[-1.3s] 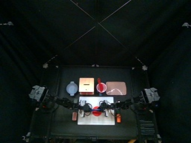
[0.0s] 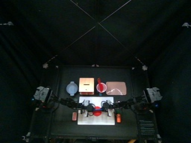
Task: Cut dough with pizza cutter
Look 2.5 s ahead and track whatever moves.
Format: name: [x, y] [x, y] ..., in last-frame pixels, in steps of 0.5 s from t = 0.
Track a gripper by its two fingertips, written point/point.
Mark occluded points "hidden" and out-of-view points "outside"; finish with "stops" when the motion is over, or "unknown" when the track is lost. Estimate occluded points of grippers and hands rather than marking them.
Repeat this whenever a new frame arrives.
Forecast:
blue rolling pin: [98, 110] [100, 110] [103, 110] [105, 110] [107, 110] [109, 110]
robot's left gripper: [96, 110]/[95, 113] [98, 110]/[98, 113] [101, 110]/[100, 113] [103, 111]/[102, 114] [105, 111]/[104, 115] [107, 111]/[106, 115]
robot's right gripper: [102, 111]/[101, 109] [104, 111]/[104, 110] [106, 111]/[106, 109] [109, 111]/[109, 109] [111, 111]/[111, 109] [113, 111]/[113, 109]

